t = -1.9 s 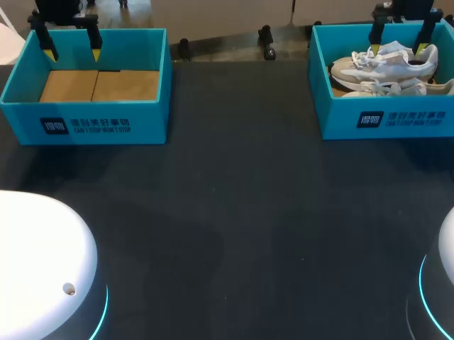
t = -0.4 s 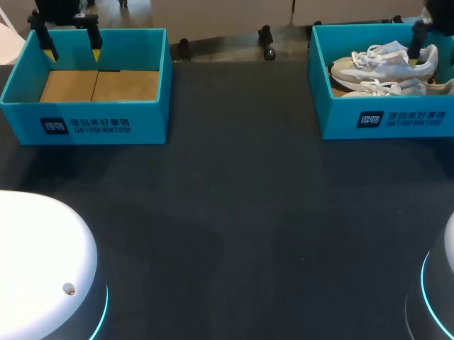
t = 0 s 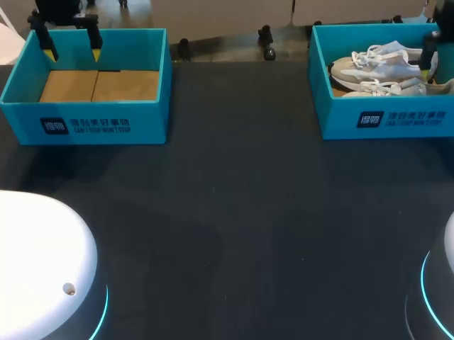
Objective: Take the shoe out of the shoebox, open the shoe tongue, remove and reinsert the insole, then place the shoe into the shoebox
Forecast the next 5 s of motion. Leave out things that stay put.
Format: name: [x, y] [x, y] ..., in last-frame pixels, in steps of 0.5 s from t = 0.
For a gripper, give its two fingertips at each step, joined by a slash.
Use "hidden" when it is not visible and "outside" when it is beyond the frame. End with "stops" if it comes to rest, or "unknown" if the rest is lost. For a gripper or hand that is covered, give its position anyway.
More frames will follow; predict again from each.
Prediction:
white sneaker: [399, 95] [399, 95] [399, 95] [399, 95] [399, 95] [399, 95] [397, 94] [396, 90] [402, 77] [409, 56] [397, 37]
robot's right gripper: [426, 78]/outside [431, 88]/outside [433, 93]/outside [436, 97]/outside [435, 100]/outside [432, 106]/outside [443, 108]/outside [447, 95]/[452, 94] outside outside outside

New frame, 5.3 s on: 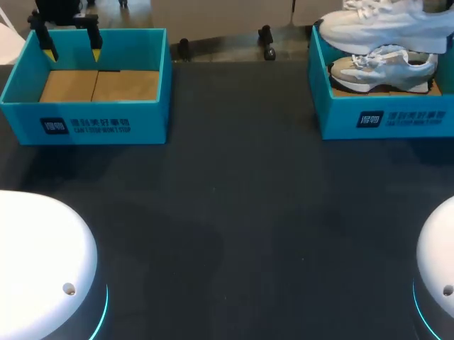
white sneaker: [387, 27] [350, 52] [326, 72] [325, 76] [303, 96] [279, 124] [257, 153] [244, 181] [233, 210] [230, 224] [228, 233]
robot's right gripper: outside [414, 51]/[419, 50] [396, 70]/[401, 69] [397, 71]/[402, 71] [375, 91]/[380, 91] [345, 131]/[350, 132] [333, 147]/[338, 147] [311, 181]/[316, 181] [305, 206]/[309, 206] [298, 214]/[302, 215] [296, 224]/[300, 224]

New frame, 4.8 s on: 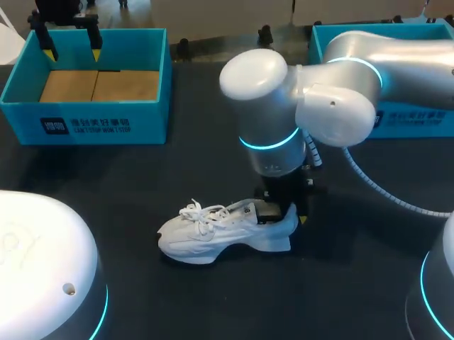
robot's right gripper: [296, 221]/[300, 221] [296, 226]/[300, 226] [281, 223]/[301, 223] [271, 196]/[311, 204] [277, 195]/[318, 196] [294, 198]/[331, 191] [309, 209]/[334, 192] [332, 223]/[333, 200] [337, 228]/[334, 202] [329, 235]/[329, 205] [320, 238]/[321, 207]

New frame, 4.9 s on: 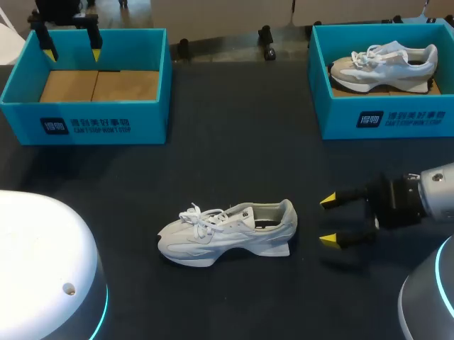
robot's left gripper: [58, 59]/[95, 59] [58, 59]/[95, 59] [58, 59]/[95, 59] [58, 59]/[95, 59] [58, 59]/[95, 59] [58, 59]/[95, 59] [58, 59]/[95, 59] [58, 59]/[95, 59] [58, 59]/[95, 59] [64, 68]/[102, 64] [71, 106]/[112, 100]
robot's right gripper: [322, 240]/[323, 209] [317, 238]/[316, 207] [311, 242]/[310, 210] [294, 242]/[293, 211] [287, 244]/[286, 213] [279, 245]/[279, 215] [273, 245]/[274, 215] [269, 246]/[269, 216] stops

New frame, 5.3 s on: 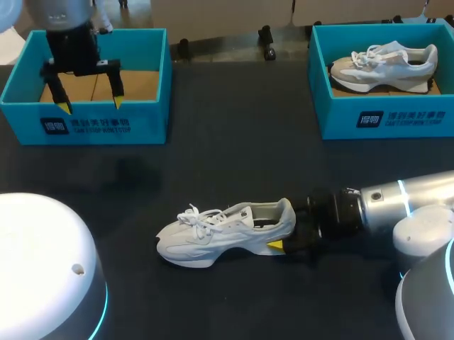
robot's left gripper: [73, 111]/[115, 105] [110, 147]/[153, 146] [139, 195]/[184, 197] [149, 207]/[194, 208] [183, 214]/[228, 218] [209, 217]/[251, 219] [219, 212]/[259, 214] [219, 215]/[258, 218] [214, 219]/[249, 222] [215, 217]/[241, 220] [217, 217]/[234, 219]

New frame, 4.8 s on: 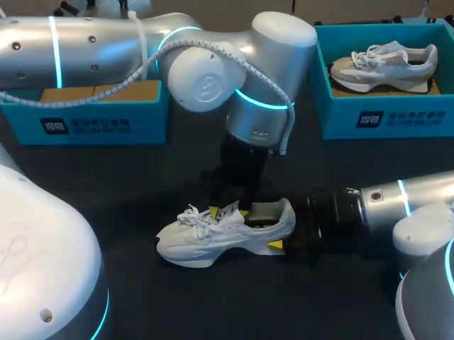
robot's left gripper: [215, 216]/[234, 218] [222, 217]/[229, 218] [211, 211]/[213, 211] [186, 211]/[188, 211] [171, 218]/[173, 218] [157, 229]/[165, 227] [143, 210]/[172, 206] [166, 188]/[186, 195] [185, 186]/[186, 187] [199, 190]/[199, 190] [211, 198]/[211, 198]

